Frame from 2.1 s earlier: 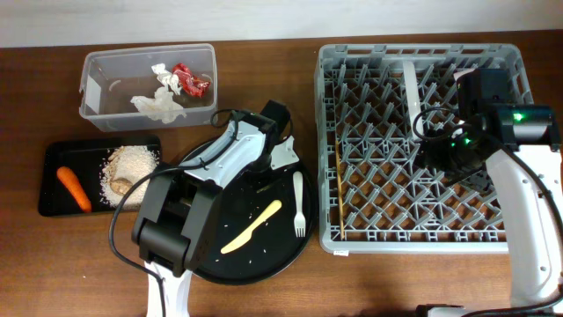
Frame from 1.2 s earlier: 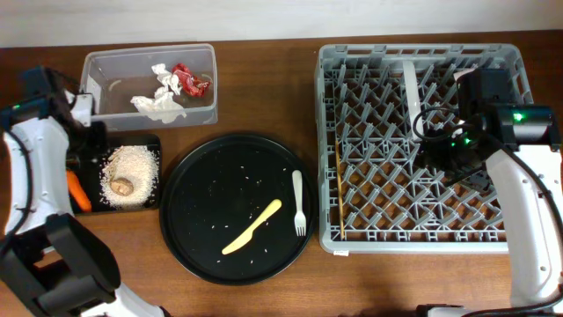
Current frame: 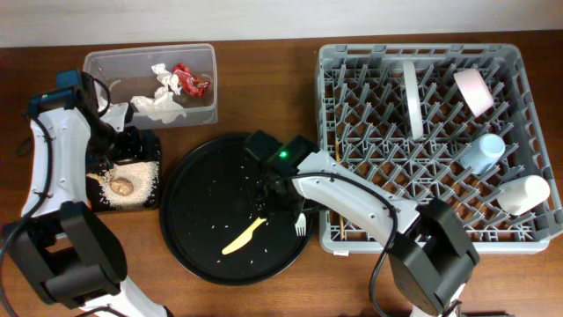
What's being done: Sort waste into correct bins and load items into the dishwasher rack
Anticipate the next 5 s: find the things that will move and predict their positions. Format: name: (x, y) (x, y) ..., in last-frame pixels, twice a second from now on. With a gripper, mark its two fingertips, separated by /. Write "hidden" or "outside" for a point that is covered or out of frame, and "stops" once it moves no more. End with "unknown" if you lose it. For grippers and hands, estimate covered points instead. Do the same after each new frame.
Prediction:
yellow plastic knife: (252, 227) (252, 227) (258, 226) (265, 226) (266, 226) (266, 226) (266, 226) (268, 227) (275, 228) (272, 224) (270, 227)
white plastic fork: (299, 204) (301, 204) (301, 196) (299, 195) (313, 192) (339, 179) (340, 176) (336, 174) (336, 174) hidden (336, 174)
white cup: (523, 195) (527, 188) stops
wooden chopstick: (340, 188) (345, 195) (347, 197) stops
robot's right gripper: (272, 212)/(314, 206) (285, 221)/(323, 216) (282, 213)/(309, 208) (295, 204)/(306, 203) (305, 203)/(307, 202) (351, 172)/(352, 172) (278, 185)/(307, 181) (259, 211)/(289, 214) (279, 199)/(284, 200) (273, 194)/(287, 193) (272, 222)/(278, 223)

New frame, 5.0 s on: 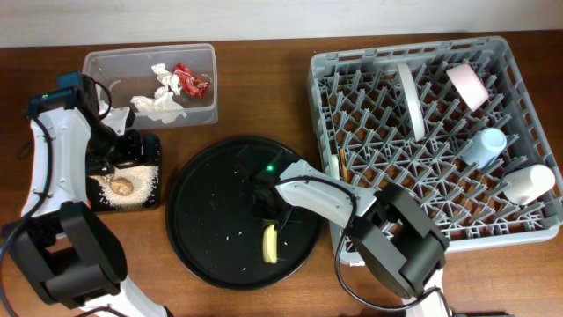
yellow plastic knife: (270, 227) (272, 208) (267, 181) (267, 180) (267, 177) (264, 177) (258, 177) (261, 175) (284, 169) (312, 162) (340, 155)
robot's left gripper: (118, 171)/(159, 163) (118, 171)/(159, 163) (118, 171)/(159, 163) (118, 171)/(159, 163) (118, 171)/(159, 163) (118, 171)/(159, 163) (118, 171)/(159, 163) (118, 171)/(159, 163) (118, 171)/(159, 163) (118, 171)/(159, 163) (147, 157)/(188, 155)
robot's right gripper: (272, 222)/(278, 223) (292, 171)/(292, 171) (289, 184)/(308, 155) (288, 196)/(298, 172) (287, 195)/(298, 176) (292, 192)/(296, 186) (279, 200)/(291, 185) (284, 190)/(287, 186) (292, 174)/(295, 171) (347, 175)/(351, 174) (403, 116)/(448, 120)

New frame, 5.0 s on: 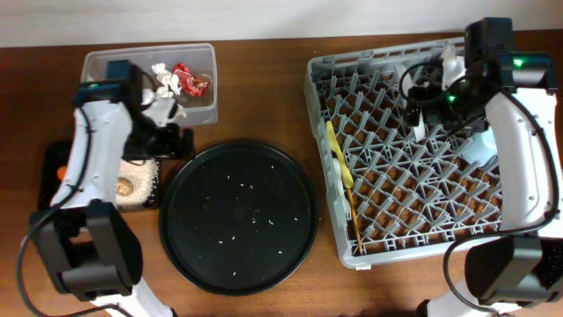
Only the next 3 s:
robot's left gripper: (147, 157)/(188, 155) (133, 202)/(186, 206) (126, 208)/(182, 213) (127, 208)/(182, 213) (133, 210)/(185, 211) (133, 203)/(183, 201) (133, 203)/(182, 201)
robot's right gripper: (403, 116)/(448, 120) (411, 190)/(459, 191) (417, 190)/(472, 185) (393, 195)/(440, 189) stops

